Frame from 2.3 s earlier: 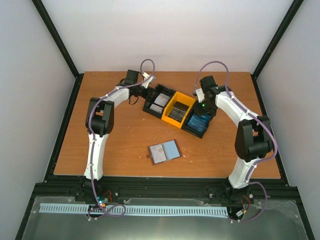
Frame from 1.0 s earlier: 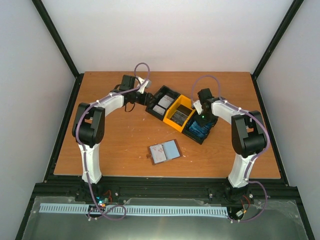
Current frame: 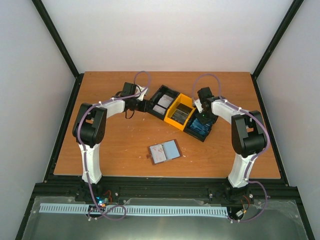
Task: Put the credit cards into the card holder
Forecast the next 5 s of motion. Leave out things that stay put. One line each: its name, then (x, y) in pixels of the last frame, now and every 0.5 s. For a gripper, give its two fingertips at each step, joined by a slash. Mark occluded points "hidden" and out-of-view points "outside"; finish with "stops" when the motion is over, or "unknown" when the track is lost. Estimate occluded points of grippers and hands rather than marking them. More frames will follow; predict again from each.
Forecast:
black and yellow three-bin tray: (181, 113) (181, 110) (181, 107) stops
blue credit card: (202, 125) (202, 121) (202, 116) (202, 114) (202, 113) (202, 109) (195, 110) (178, 137) (165, 140) (164, 141) (160, 141)
black credit card: (181, 115) (181, 112) (181, 109) (181, 107) stops
robot's left gripper: (147, 106)/(151, 107) (147, 106)/(150, 106) (147, 105)/(150, 106) (148, 105)/(150, 106) (148, 105)/(150, 106) (146, 106)/(152, 107) (140, 100)/(149, 101) (146, 139)/(154, 137) (160, 141)/(162, 139) (161, 141)/(161, 141) (158, 139)/(158, 139)
robot's right gripper: (203, 121)/(207, 118) (208, 114)/(211, 112) (205, 112)/(209, 109) (205, 103)/(207, 101) (203, 105)/(205, 103) (208, 93)/(208, 93) (195, 109)/(195, 109) (178, 139)/(178, 139) (164, 141)/(164, 141) (164, 142)/(164, 142) (170, 141)/(177, 143)

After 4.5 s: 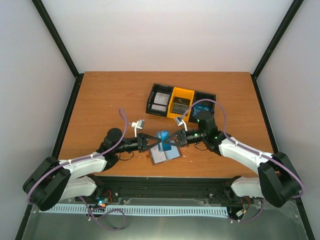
blue credit card: (164, 141) (160, 140) (158, 150) (159, 151) (161, 153) (162, 153) (164, 152) (166, 151) (169, 150) stops
robot's left gripper: (161, 141)/(161, 141) (158, 140)/(158, 140) (157, 149)/(157, 149) (158, 149)/(158, 149) (159, 153)/(159, 153) (160, 152)/(160, 152) (163, 151)/(163, 151) (165, 149)/(165, 149) (168, 149)/(168, 149) (167, 150)/(172, 147) (163, 150)/(169, 147)
robot's right gripper: (164, 142)/(164, 142) (172, 142)/(179, 144) (184, 149)/(188, 150) (178, 152)/(181, 152) (176, 154)/(179, 154) (178, 153)/(182, 153) (178, 155)/(184, 154) (180, 154)/(182, 153) stops

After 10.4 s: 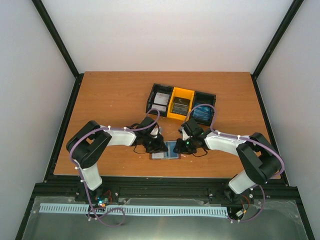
blue credit card: (171, 149) (171, 149) (170, 149) (170, 149) (166, 146) (164, 146) (159, 147) (155, 148) stops
robot's left gripper: (167, 151)/(168, 151) (167, 151)/(168, 150) (166, 150)/(166, 150) (165, 150)/(166, 150) (160, 148)/(163, 147) (155, 146)/(156, 146) (148, 138)/(150, 137) (150, 139)/(153, 138) (144, 127)/(150, 123) (135, 118)/(143, 114) (139, 112)/(148, 109)
robot's right gripper: (174, 151)/(177, 151) (172, 151)/(176, 152) (171, 150)/(174, 152) (168, 148)/(172, 150) (166, 144)/(170, 146) (163, 145)/(167, 147) (155, 148)/(159, 149) (160, 146)/(164, 147) (189, 106)/(196, 107) (185, 99)/(191, 98) (177, 104)/(182, 100)

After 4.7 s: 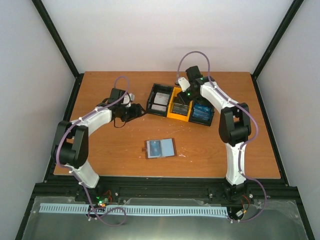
robot's left gripper: (136, 116)/(145, 112) (139, 112)/(150, 109) (142, 108)/(150, 106) (142, 107)/(149, 106) (142, 106)/(148, 105) (142, 106)/(148, 105) (145, 105)/(148, 105) stops
robot's right gripper: (178, 102)/(184, 99) (177, 103)/(181, 98) (177, 103)/(182, 98) (176, 105)/(179, 99) (177, 102)/(181, 97) (176, 97)/(181, 92) (176, 100)/(179, 95) (176, 104)/(179, 99) (178, 103)/(180, 100) (178, 100)/(180, 97) (179, 96)/(180, 94)

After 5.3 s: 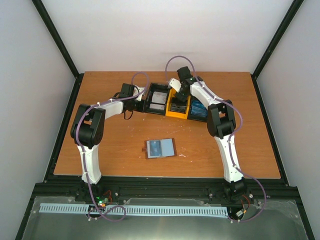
black credit card: (179, 103) (178, 109) (176, 116) (175, 123) (173, 130) (170, 137) (168, 143) (167, 144) (165, 145) stops
robot's left gripper: (147, 107)/(149, 107) (147, 107)/(150, 108) (143, 105)/(153, 106) (134, 103)/(146, 104) (138, 125)/(148, 122) (140, 140)/(150, 135) (141, 146)/(147, 142) (141, 149)/(145, 146) (140, 151)/(144, 148) stops
robot's right gripper: (180, 97)/(181, 94) (181, 96)/(181, 96) (180, 83)/(180, 83) (172, 118)/(172, 118) (170, 130)/(170, 130) (170, 136)/(170, 136) (166, 147)/(166, 147) (165, 144)/(165, 144) (163, 146)/(163, 146) stops

